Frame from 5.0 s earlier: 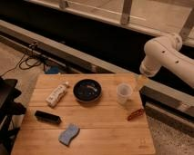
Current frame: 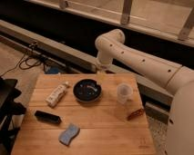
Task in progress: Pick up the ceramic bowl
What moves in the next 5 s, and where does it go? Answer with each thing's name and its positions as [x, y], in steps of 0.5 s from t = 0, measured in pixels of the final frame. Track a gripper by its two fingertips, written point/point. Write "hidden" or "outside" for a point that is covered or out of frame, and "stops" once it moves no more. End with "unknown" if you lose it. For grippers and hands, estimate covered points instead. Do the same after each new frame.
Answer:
dark ceramic bowl: [87, 91] [87, 91] [87, 91] [87, 91] [87, 91] [87, 91] [87, 91] [87, 91] [87, 91] [87, 90] [93, 90]
robot's right gripper: [99, 84]/[100, 66] [100, 87]/[101, 70] [99, 89]/[100, 72] [98, 90]/[99, 73] [96, 90]/[97, 74] [95, 91]/[96, 75] [95, 92]/[95, 77] [94, 101]/[93, 86] [94, 110]/[94, 96] [94, 103]/[93, 98] [93, 109]/[93, 100]

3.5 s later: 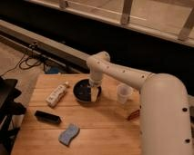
dark ceramic bowl: [87, 91] [87, 91] [87, 90] [93, 90] [94, 90] [94, 89] [94, 89] [93, 88] [92, 87] [91, 87] [90, 87]
robot's right gripper: [94, 101]/[93, 86] [94, 110]/[94, 96] [94, 103]/[93, 98] [93, 109]/[93, 100] [94, 111]/[93, 97] [94, 108]/[93, 100] [93, 102]/[93, 101] [93, 98]/[93, 97] [92, 96]/[92, 94] [92, 94]/[91, 92] [91, 92]/[91, 91]

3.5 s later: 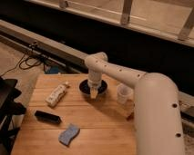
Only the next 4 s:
dark ceramic bowl: [93, 88] [92, 87] [91, 87] [90, 87] [89, 86] [89, 86] [88, 85] [88, 84] [87, 84]
robot's right gripper: [93, 98]/[93, 97] [92, 96]/[92, 94] [92, 94]/[91, 92] [91, 92]/[91, 91] [90, 91]/[90, 90] [90, 90]/[90, 89] [89, 89]/[89, 88] stops

